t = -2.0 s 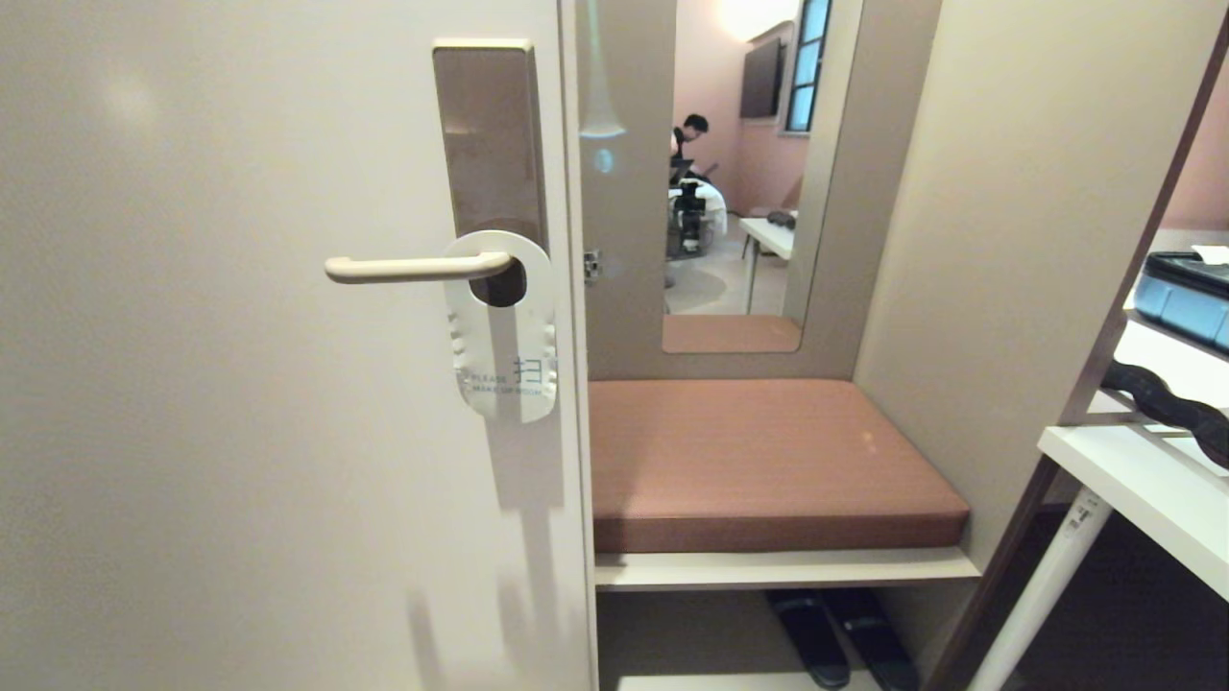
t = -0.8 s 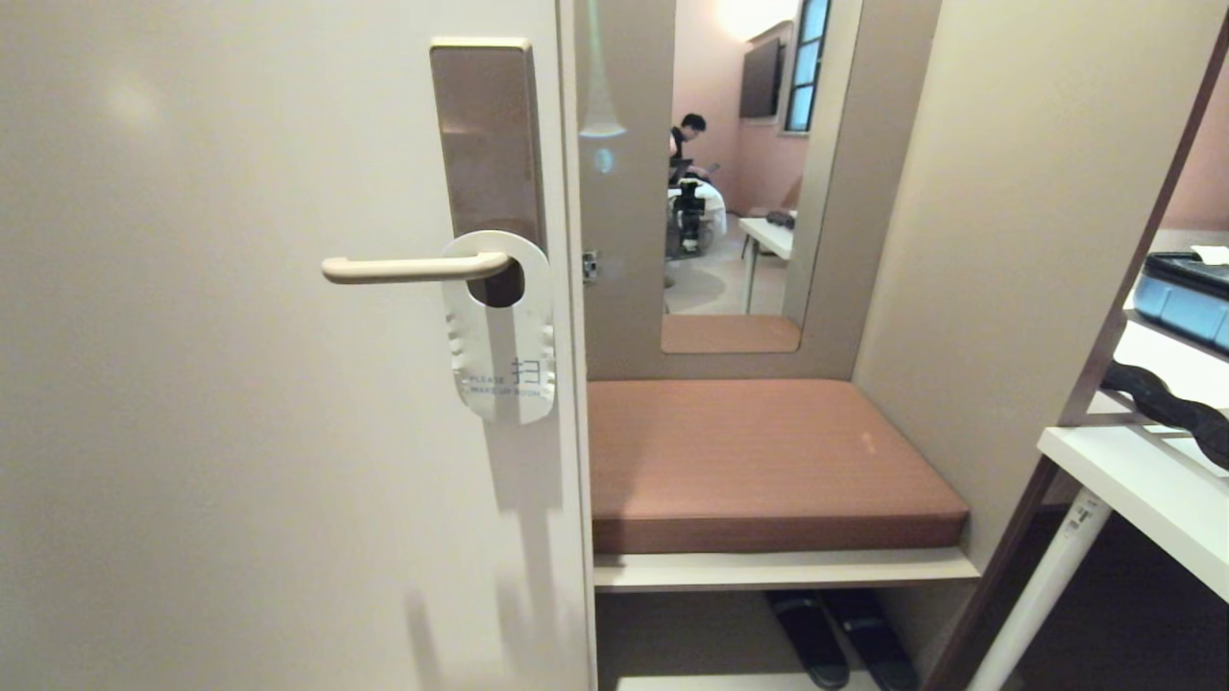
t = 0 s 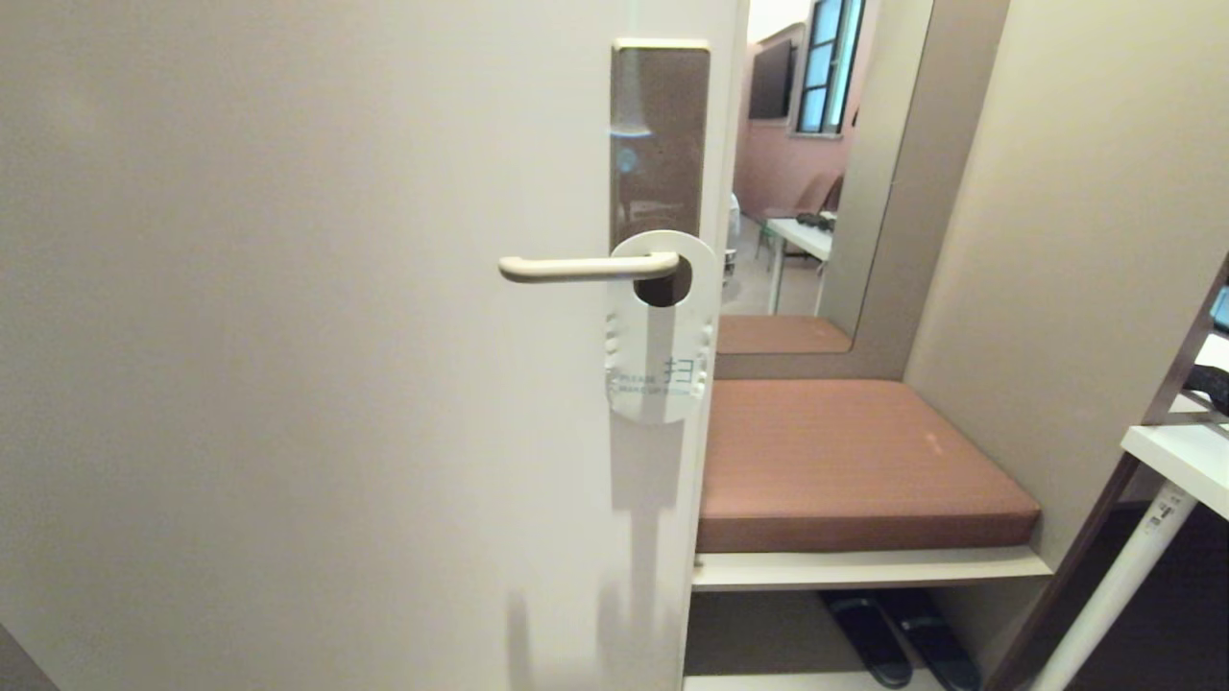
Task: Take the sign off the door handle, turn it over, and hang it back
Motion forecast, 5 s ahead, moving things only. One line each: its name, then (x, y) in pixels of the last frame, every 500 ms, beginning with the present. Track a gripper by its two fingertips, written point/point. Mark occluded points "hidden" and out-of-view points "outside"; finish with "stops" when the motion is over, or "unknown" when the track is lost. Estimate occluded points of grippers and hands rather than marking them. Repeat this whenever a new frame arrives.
white door hanger sign: (661, 328) (688, 326) stops
robot's right gripper: outside outside outside outside outside outside outside (1191, 469)/(1193, 468) (1055, 515)/(1056, 513) (935, 455)/(935, 453) (841, 417)/(840, 415)

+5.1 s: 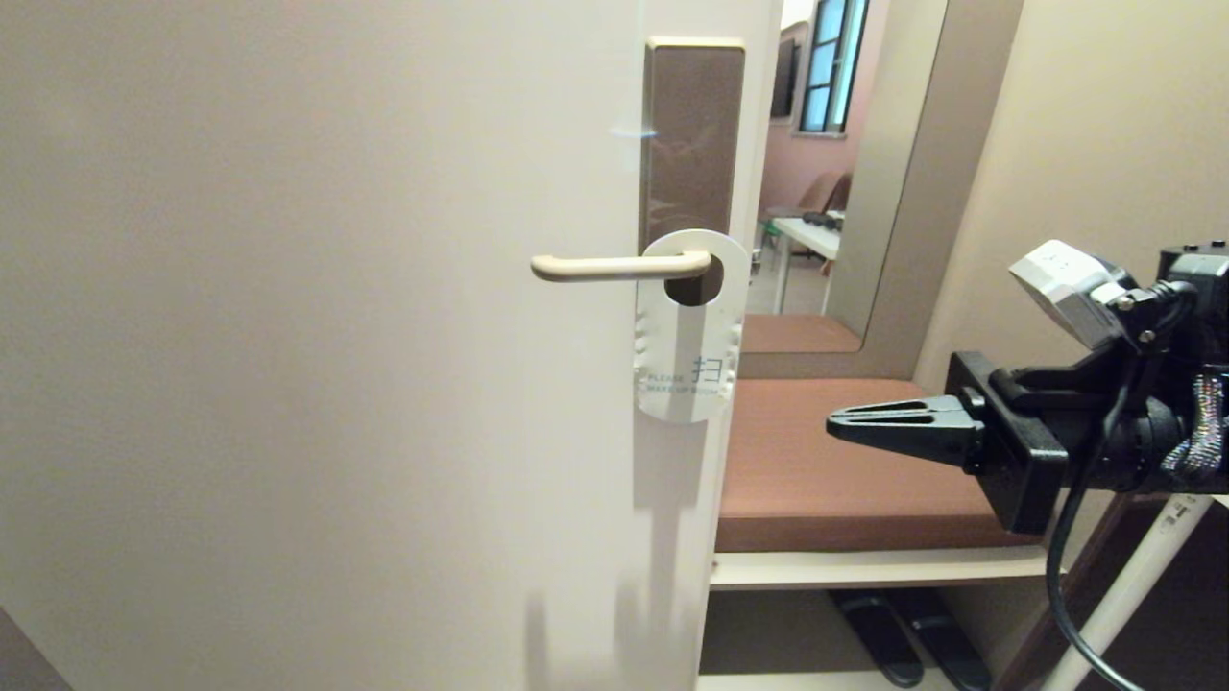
robot's right gripper: (830, 414)/(830, 412) (760, 386)/(760, 384) (751, 396)/(751, 394) (764, 398)/(764, 397) (754, 384)/(754, 383) (748, 393)/(750, 372) (744, 412)/(748, 366) (738, 417)/(742, 359) (729, 420)/(731, 355) (727, 424)/(727, 355) (722, 426)/(720, 354)

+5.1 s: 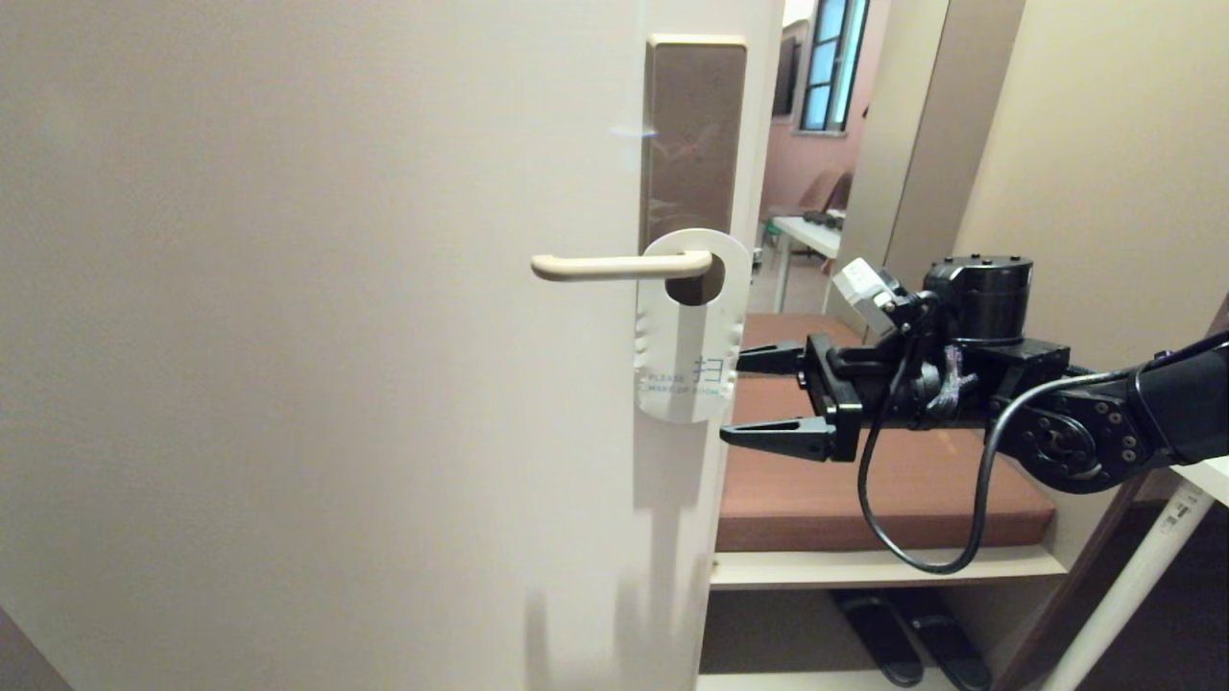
robot's right gripper: (722, 426)/(720, 354) (723, 432)/(717, 356) (712, 440)/(705, 359) (703, 444)/(696, 364) (688, 430)/(682, 354) (676, 418)/(672, 348) (671, 404)/(669, 339) (670, 403)/(669, 342) (668, 403)/(667, 342) (665, 379)/(665, 350) (666, 365)/(666, 363)

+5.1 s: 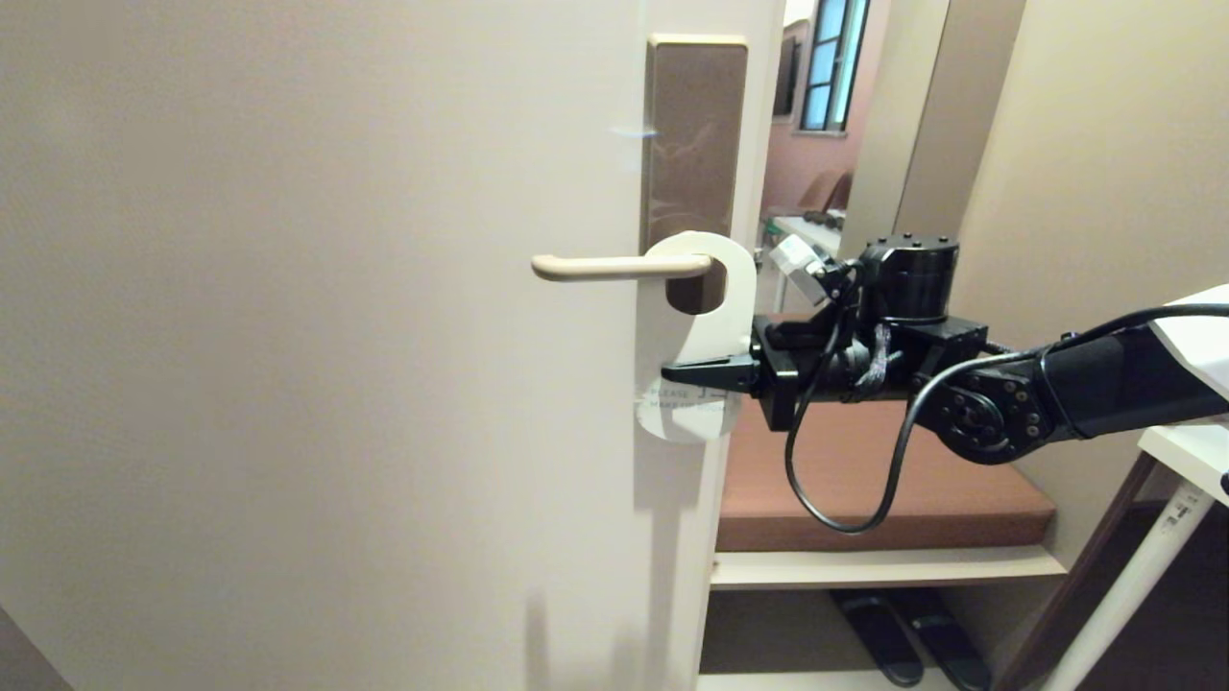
white door hanger sign: (693, 338) (695, 338) (699, 341) (687, 342) (666, 332) (650, 334) (639, 336) (627, 339) (614, 340) (604, 340) (590, 341)
robot's right gripper: (666, 365)/(666, 363) (666, 366)/(666, 365) (671, 370)/(671, 368) (660, 369)/(660, 367) (639, 357)/(640, 355) (621, 360)/(622, 358) (609, 369)/(611, 367) (604, 369)/(606, 368) (573, 362)/(575, 361) (579, 366)/(582, 364) (565, 363)/(567, 362)

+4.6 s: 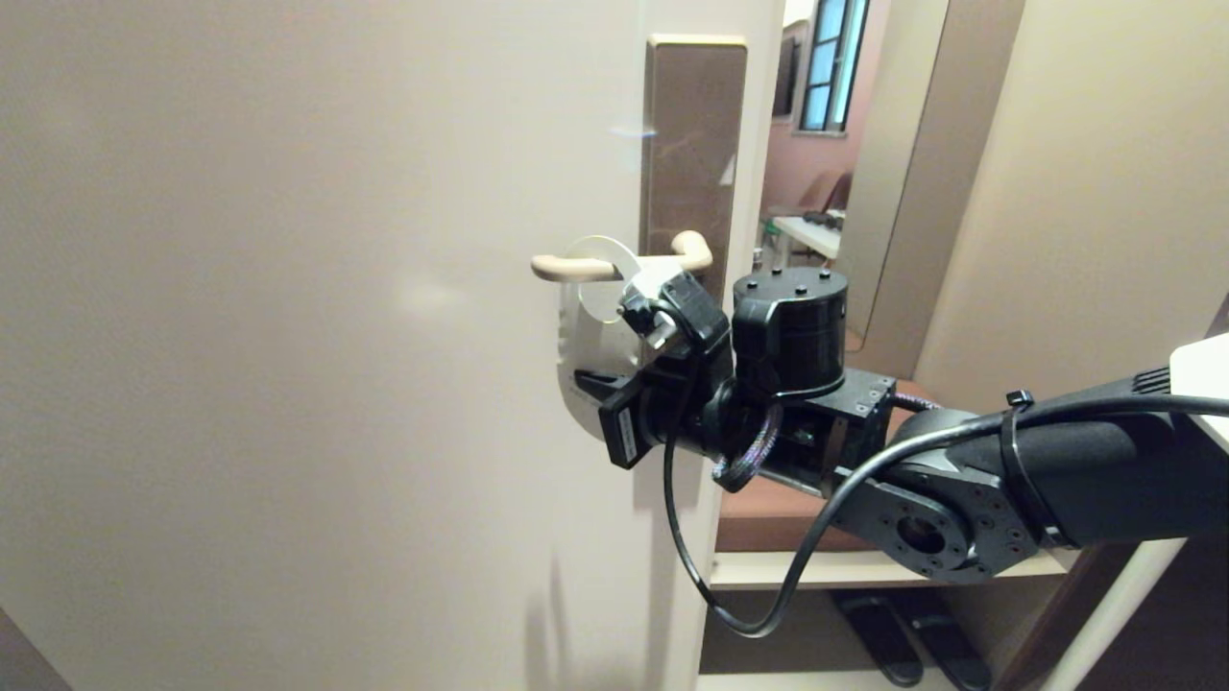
white door hanger sign: (603, 340) (587, 341) (572, 342) (559, 343) (548, 344) (545, 345) (549, 349) (564, 354) (568, 353) (557, 343) (541, 331)
robot's right gripper: (578, 366)/(580, 365) (562, 362)/(565, 360) (551, 365)/(554, 363) (524, 363)/(527, 361) (509, 371)/(512, 369) (497, 375)/(500, 373) (501, 378)/(504, 376) (538, 379)/(540, 377) (569, 370)/(572, 368) (558, 341)/(561, 340) (539, 328)/(541, 326)

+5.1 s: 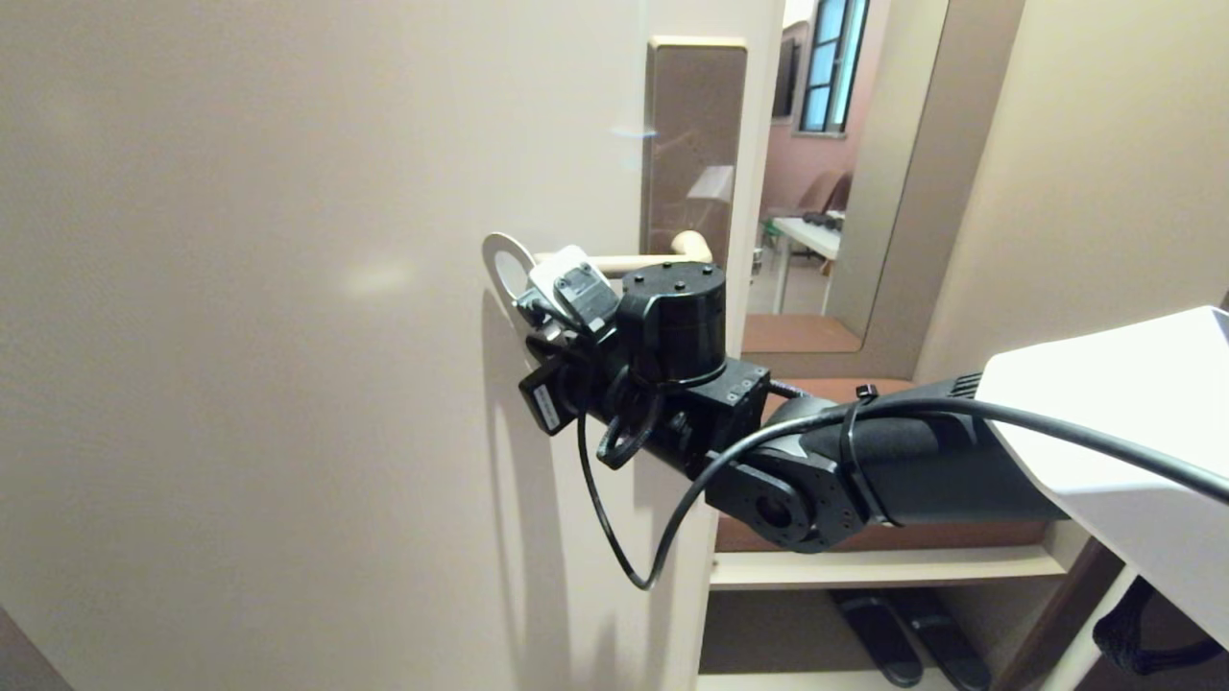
white door hanger sign: (540, 330) (510, 351) (506, 400) (549, 446) (615, 461) (677, 481) (801, 472) (987, 451) (1131, 501) (1215, 612) (1214, 679)
robot's right gripper: (534, 329)/(537, 327) (491, 348)/(494, 346) (485, 394)/(488, 392) (535, 447)/(537, 444) (602, 462)/(604, 460) (659, 484)/(661, 481) (770, 478)/(772, 476) (955, 449)/(958, 447) (1124, 484)/(1128, 483) (1209, 626)/(1213, 625) outside

